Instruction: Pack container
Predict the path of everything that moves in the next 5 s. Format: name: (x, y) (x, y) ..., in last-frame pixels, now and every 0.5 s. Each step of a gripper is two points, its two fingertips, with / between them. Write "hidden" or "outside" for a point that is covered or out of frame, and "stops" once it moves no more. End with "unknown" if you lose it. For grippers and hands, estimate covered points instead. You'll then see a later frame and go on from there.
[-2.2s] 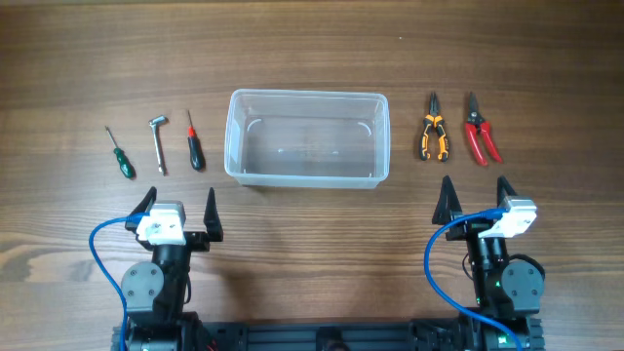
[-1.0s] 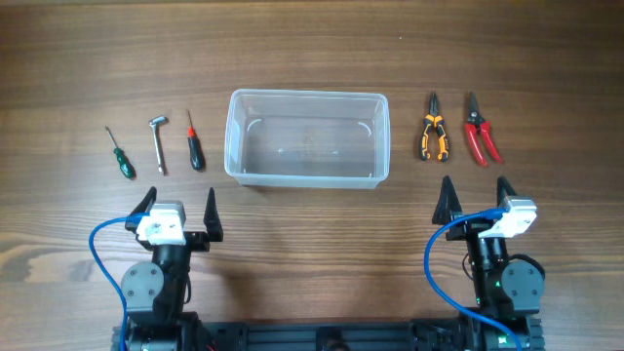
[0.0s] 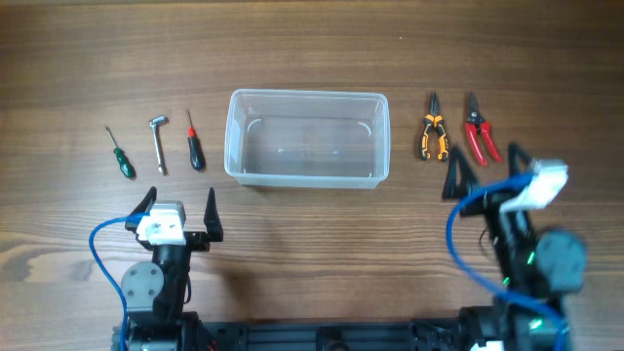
robot's right gripper: (456, 144)/(509, 141) (427, 92)/(476, 94) (440, 112)/(490, 106) (436, 137)/(472, 132) (431, 121)/(450, 120) (444, 124)/(461, 124) (440, 135)/(455, 134) (439, 133)/(455, 131) (431, 132)/(445, 130) (431, 138)/(444, 137) (436, 141)/(449, 141)

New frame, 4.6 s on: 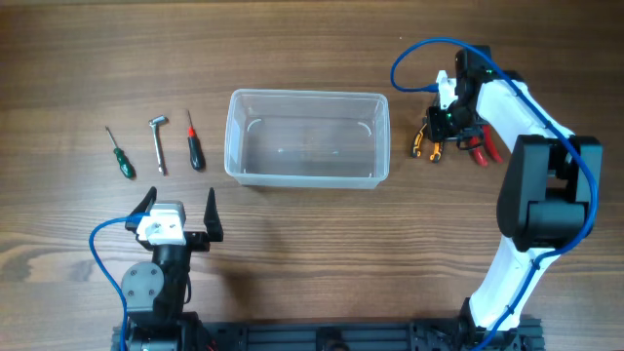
orange and black pliers: (431, 130) (432, 130) (432, 129) (439, 89) (384, 74) (328, 94) (316, 124) (313, 143) (310, 149) stops
robot's right gripper: (431, 138)/(444, 137) (437, 141)/(449, 142) (443, 142)/(446, 142) (450, 95)/(453, 95) (401, 79)/(404, 77) (332, 104)/(334, 101) (324, 120)/(326, 117) (329, 154)/(331, 151) (321, 141)/(322, 137) (320, 149)/(322, 135) (310, 132)/(317, 118)

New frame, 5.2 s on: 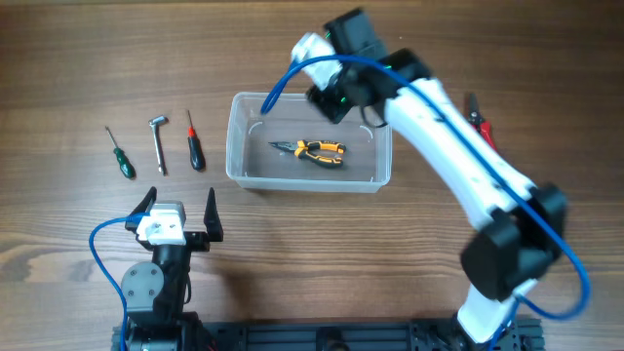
red-handled snips: (481, 132) (481, 132) (481, 132) (481, 132) (481, 132) (481, 132) (481, 132) (480, 132) (466, 90) (375, 67) (315, 113)
robot's right gripper: (314, 99)/(326, 86) (453, 111)/(478, 103) (462, 142)/(482, 137) (459, 150)/(476, 146) (479, 144)/(493, 142) (474, 143)/(487, 140) (468, 151)/(481, 148) (472, 149)/(475, 148) (469, 87)/(472, 86) (362, 83)/(365, 80) (317, 126)/(319, 123)

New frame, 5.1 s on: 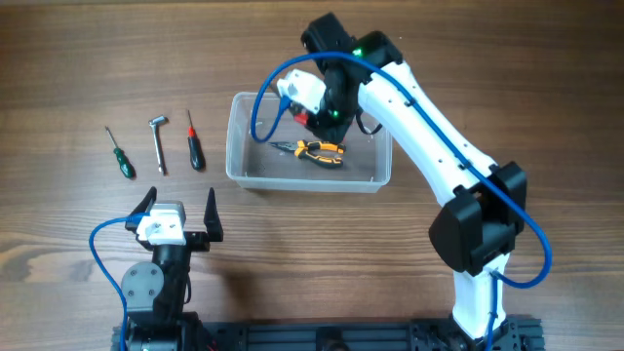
red-handled snips: (307, 119) (311, 147) (309, 142) (312, 136) stops
robot's left gripper: (156, 188)/(210, 189) (156, 188)/(210, 190) (156, 188)/(210, 190) (156, 188)/(210, 189) (156, 188)/(210, 190) (156, 188)/(210, 190) (156, 188)/(210, 190) (157, 185)/(211, 188) (163, 166)/(220, 179) (180, 119)/(227, 117) (153, 139)/(195, 122)
robot's right gripper: (319, 135)/(321, 132) (321, 155)/(322, 152) (316, 165)/(326, 143) (392, 49)/(437, 35) (520, 47)/(582, 56) stops

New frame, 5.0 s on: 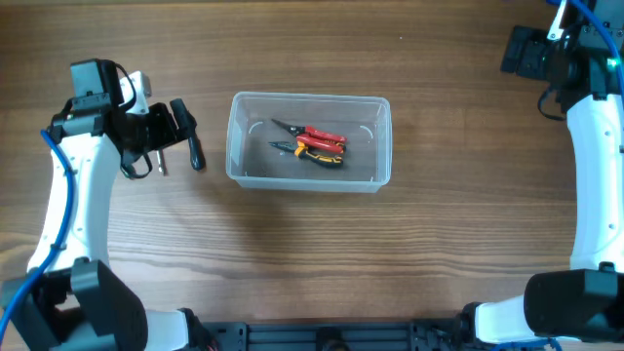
red and black screwdriver: (194, 143) (194, 143) (194, 143) (194, 143) (194, 143) (194, 143) (197, 138) (212, 112) (228, 85) (240, 64) hidden
robot's left gripper: (154, 141)/(196, 123) (178, 152)/(218, 142) (183, 157)/(223, 151) (184, 151)/(211, 146) (184, 154)/(208, 148) (192, 152)/(220, 151) (189, 155)/(203, 153) (193, 152)/(199, 152) (174, 88)/(178, 88) (269, 90)/(272, 92) (319, 145)/(320, 148)

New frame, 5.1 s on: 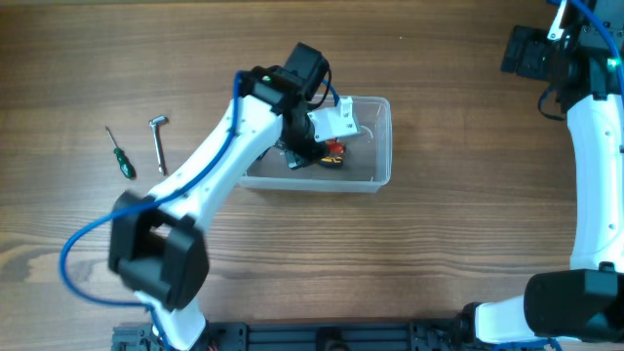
silver socket wrench: (158, 143) (158, 143) (158, 143) (158, 143) (158, 143) (158, 143) (157, 143) (160, 142) (158, 135) (141, 109) (128, 89)
robot's left gripper: (317, 152)/(318, 154) (303, 152)/(306, 164) (302, 121)/(307, 134) (136, 90)/(156, 88) (134, 131)/(152, 126) (144, 134)/(159, 130) (151, 145)/(165, 140) (157, 146)/(172, 141) (165, 143)/(169, 141) (164, 142)/(164, 142) (132, 77)/(133, 77)

